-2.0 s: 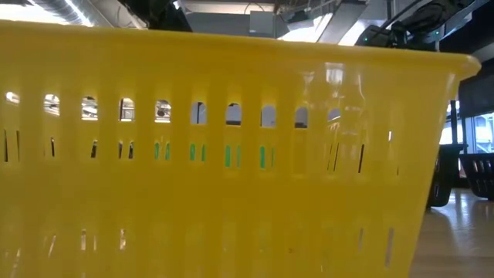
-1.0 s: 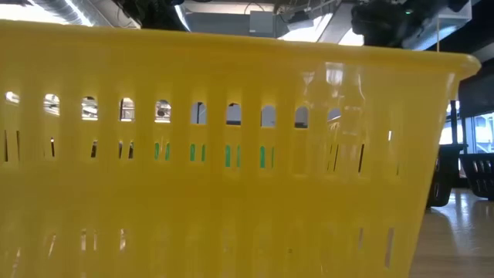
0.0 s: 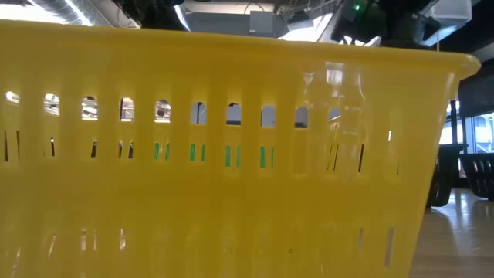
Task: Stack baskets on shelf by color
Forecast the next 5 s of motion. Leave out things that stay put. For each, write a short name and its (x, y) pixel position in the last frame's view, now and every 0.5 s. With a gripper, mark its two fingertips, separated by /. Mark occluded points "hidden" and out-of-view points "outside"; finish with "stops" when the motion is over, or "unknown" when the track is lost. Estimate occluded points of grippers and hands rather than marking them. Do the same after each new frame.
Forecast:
black plastic basket: (428, 175) (436, 174) (439, 157) (437, 118) (426, 111) hidden hidden hidden hidden hidden hidden
robot's left gripper: (194, 56)/(194, 54) (194, 56)/(194, 54) (194, 56)/(194, 54) (194, 56)/(194, 54) (195, 55)/(195, 53) (197, 52)/(198, 50) (197, 52)/(197, 50) (197, 53)/(197, 50) (195, 56)/(195, 54) (183, 65)/(184, 62) (155, 73)/(157, 69)
robot's right gripper: (371, 140)/(369, 143) (381, 170)/(378, 171) (382, 138)/(382, 138) (399, 101)/(399, 101) (408, 91)/(408, 91) (392, 103)/(392, 103) (388, 118)/(388, 118) (386, 125)/(384, 124) (389, 117)/(387, 115) (365, 84)/(364, 84) (362, 49)/(361, 53)

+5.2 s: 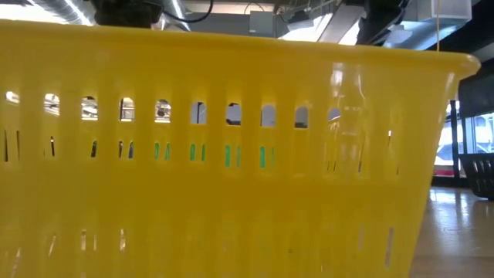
green plastic basket: (215, 164) (215, 164) (215, 164) (215, 164) (212, 156) (203, 145) (195, 143) (186, 141) (185, 154) (188, 162) (189, 161)
robot's left gripper: (153, 70)/(155, 66) (142, 60)/(142, 56) (131, 54)/(129, 50) (125, 50)/(122, 45) stops
robot's right gripper: (356, 47)/(355, 51) (323, 48)/(322, 54) (275, 92)/(276, 97) (251, 129)/(255, 133) (248, 141)/(252, 144) (245, 158)/(249, 160) (232, 139)/(237, 144) (230, 147)/(234, 152) (220, 132)/(224, 137) (227, 131)/(231, 134) (231, 152)/(234, 154)

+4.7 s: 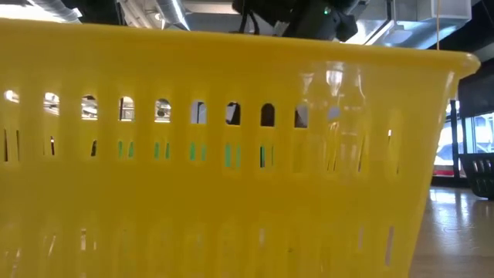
green plastic basket: (188, 162) (190, 161) (206, 140) (241, 91) hidden hidden hidden (293, 120) stops
robot's left gripper: (127, 52)/(124, 48) (127, 53)/(124, 48) (127, 53)/(124, 48) (133, 53)/(131, 50) (146, 56)/(144, 54) (181, 42)/(180, 40) (198, 35)/(198, 33) stops
robot's right gripper: (228, 145)/(233, 148) (231, 163)/(235, 165) (238, 170)/(239, 170) (283, 94)/(283, 94) (305, 42)/(305, 42) (337, 63)/(337, 63) (316, 105)/(316, 105) (309, 125)/(309, 125) (303, 127)/(304, 127) stops

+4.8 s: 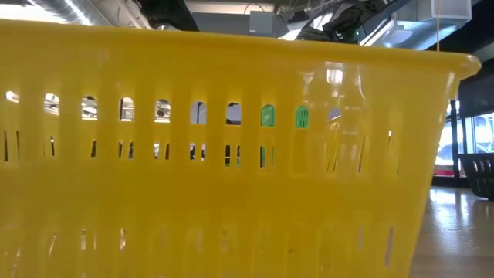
green plastic basket: (290, 119) (290, 121) (287, 133) (282, 152) stops
robot's left gripper: (199, 38)/(200, 36) (199, 38)/(199, 37) (199, 38)/(199, 37) (197, 40)/(198, 39) (182, 53)/(182, 50) (113, 84)/(116, 80) (94, 119)/(96, 118) (94, 147)/(96, 147) (93, 157)/(95, 158) (77, 135)/(79, 137) (74, 140)/(76, 142)
robot's right gripper: (301, 126)/(302, 126) (298, 124)/(302, 126) (304, 132)/(308, 133) (300, 118)/(305, 119) (294, 62)/(297, 63) (295, 32)/(296, 36) (297, 27)/(297, 31) (301, 23)/(301, 28) (307, 27)/(306, 32) stops

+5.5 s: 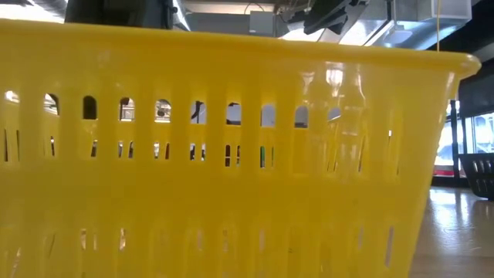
black plastic basket: hidden hidden hidden (152, 162) (184, 132) (205, 110) (219, 94) (233, 77) stops
robot's left gripper: (64, 147)/(67, 149) (60, 149)/(63, 152) (85, 167)/(86, 168) (133, 168)/(133, 169) (177, 138)/(177, 138) (222, 66)/(222, 66) (226, 57)/(226, 57) (226, 57)/(226, 57) (223, 58)/(223, 58) (222, 59)/(222, 59) (227, 62)/(225, 60)
robot's right gripper: (306, 27)/(306, 32) (306, 27)/(306, 32) (306, 27)/(306, 32) (315, 2)/(314, 8) outside (330, 12)/(326, 17) (292, 38)/(288, 40) (285, 52)/(281, 53) (281, 69)/(275, 68) (279, 72)/(278, 72) (278, 72)/(278, 72)

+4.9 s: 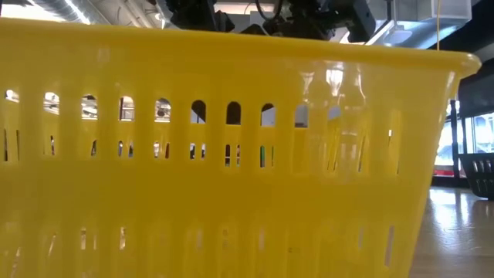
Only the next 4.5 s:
black plastic basket: (234, 76) (234, 76) (233, 76) (252, 74) (295, 63) (333, 53) hidden hidden hidden hidden
robot's left gripper: (226, 62)/(224, 61) (228, 63)/(225, 61) (220, 49)/(216, 46) (208, 35)/(206, 34) (201, 25)/(200, 23) (197, 23)/(198, 21) (207, 19)/(207, 16) (214, 15)/(215, 11) stops
robot's right gripper: (279, 72)/(278, 72) (279, 72)/(278, 72) (280, 72)/(280, 72) (290, 76)/(290, 76) (313, 36)/(313, 36) (366, 34)/(366, 34) (416, 76)/(416, 76) (426, 108)/(426, 108) (420, 111)/(419, 111) (419, 112)/(418, 111)

